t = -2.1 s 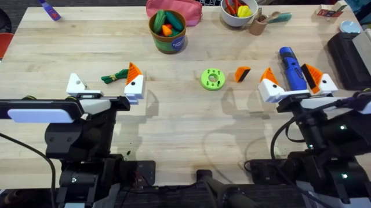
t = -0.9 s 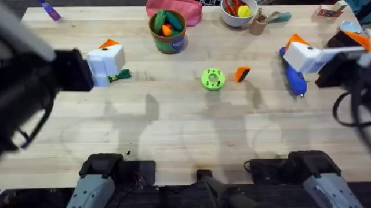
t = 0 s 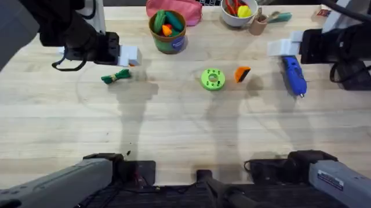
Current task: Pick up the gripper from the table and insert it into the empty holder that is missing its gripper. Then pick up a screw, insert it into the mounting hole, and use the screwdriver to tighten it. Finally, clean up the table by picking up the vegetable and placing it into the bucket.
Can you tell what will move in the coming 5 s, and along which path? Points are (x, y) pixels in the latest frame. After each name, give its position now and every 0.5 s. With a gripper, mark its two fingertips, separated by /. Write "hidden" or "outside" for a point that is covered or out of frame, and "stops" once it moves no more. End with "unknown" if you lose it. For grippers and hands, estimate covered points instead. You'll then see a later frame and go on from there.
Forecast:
left gripper: (100, 61)/(133, 65) (99, 55)/(126, 69) (99, 49)/(118, 73) (104, 56)/(120, 88) (109, 64)/(124, 96) (110, 65)/(125, 98) (111, 68)/(122, 91) (113, 71)/(122, 86) (110, 64)/(119, 81) (103, 48)/(112, 67) (99, 40)/(109, 62)

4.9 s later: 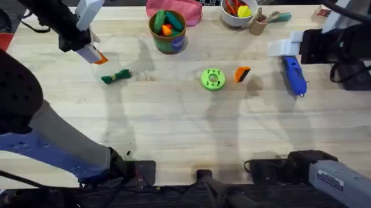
left gripper: (100, 41)/(108, 61) (97, 31)/(111, 72) (93, 7)/(111, 46) (96, 3)/(124, 27) (99, 0)/(137, 9) (81, 52)/(134, 54) (75, 91)/(130, 98) (52, 64)/(127, 68) (35, 49)/(127, 53) (87, 55)/(154, 61) (120, 70)/(170, 82)

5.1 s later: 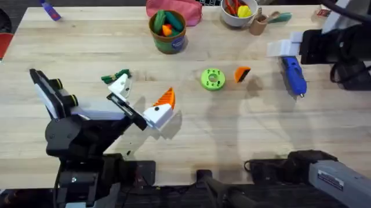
left gripper: (126, 74)/(172, 87) (129, 73)/(177, 94) (132, 72)/(179, 98) (133, 73)/(180, 98) (136, 74)/(182, 102) (138, 75)/(183, 104) stops
right gripper: (271, 51)/(313, 51) (271, 51)/(313, 51) (271, 51)/(313, 51) (271, 51)/(313, 51) (271, 51)/(313, 51) (271, 51)/(313, 51) (271, 51)/(313, 51) (258, 57)/(297, 55) (246, 64)/(280, 58) (235, 71)/(266, 63) (232, 76)/(258, 70)

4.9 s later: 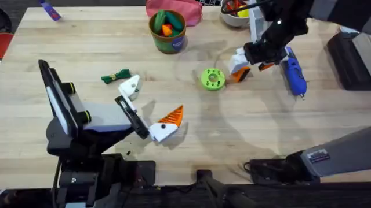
orange gripper finger with black pad: (242, 74) (242, 74) (242, 74) (242, 74) (242, 72) (237, 65) (212, 64) (186, 63) (165, 75) (158, 86) (153, 87)
right gripper: (232, 76)/(260, 70) (230, 77)/(253, 73) (232, 79)/(251, 76) (234, 77)/(247, 75) (237, 74)/(244, 74) (234, 66)/(240, 67) (210, 65)/(215, 68) (187, 63)/(190, 68) (167, 74)/(170, 79) (161, 85)/(165, 90) (157, 85)/(161, 91)

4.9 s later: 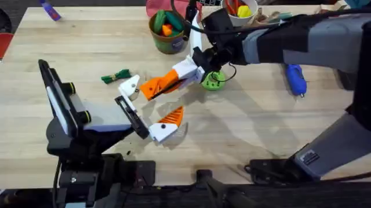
orange gripper finger with black pad: (154, 87) (153, 87) (152, 87) (149, 86) (146, 86) (143, 86) (140, 86) (137, 85) stops
right gripper: (157, 86)/(161, 91) (156, 85)/(160, 91) (155, 85)/(159, 91) (152, 84)/(157, 90) (149, 84)/(153, 89) (144, 83)/(149, 89) (140, 83)/(145, 89) (137, 82)/(141, 88) stops

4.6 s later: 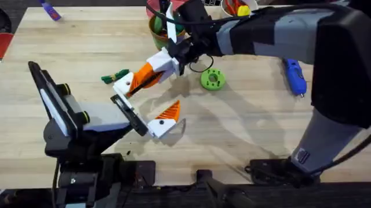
right gripper: (136, 81)/(140, 87) (136, 81)/(140, 87) (136, 81)/(140, 87) (136, 81)/(141, 87) (136, 81)/(141, 88) (136, 81)/(140, 88) (138, 76)/(145, 83) (143, 61)/(156, 72) (171, 56)/(193, 64) (208, 66)/(238, 64) (208, 75)/(237, 70)

